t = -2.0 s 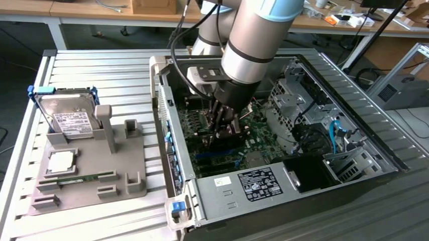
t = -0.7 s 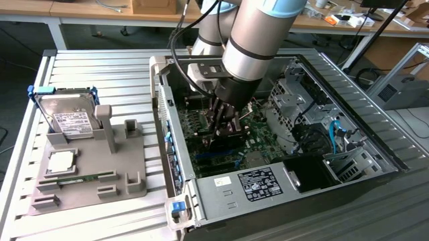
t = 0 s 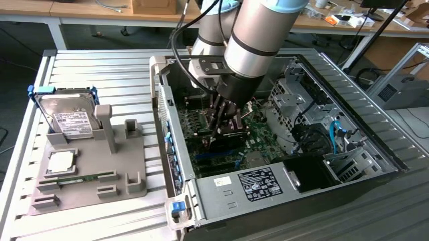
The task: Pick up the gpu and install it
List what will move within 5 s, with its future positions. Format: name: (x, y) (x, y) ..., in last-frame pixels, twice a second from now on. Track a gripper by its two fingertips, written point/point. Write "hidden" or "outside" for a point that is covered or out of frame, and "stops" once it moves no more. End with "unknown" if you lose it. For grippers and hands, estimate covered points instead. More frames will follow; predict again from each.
gripper: (225, 129)/(227, 135) (225, 129)/(228, 134) (226, 129)/(227, 134) (227, 131)/(227, 131) (227, 131)/(227, 131) (225, 128)/(228, 135) (224, 125)/(229, 137) (224, 126)/(229, 139) (223, 129)/(228, 142) stops

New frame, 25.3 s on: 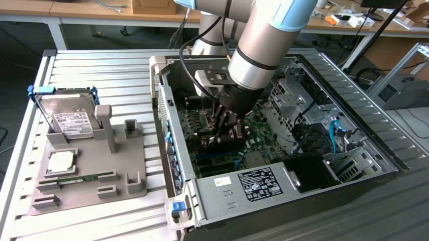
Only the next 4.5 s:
gripper: (224, 140)/(226, 145) (224, 140)/(226, 145) (224, 140)/(226, 146) (224, 140)/(226, 146) (224, 140)/(226, 146) (224, 140)/(226, 146) (224, 140)/(226, 146) (224, 138)/(227, 146) (225, 133)/(228, 141) (225, 129)/(228, 136)

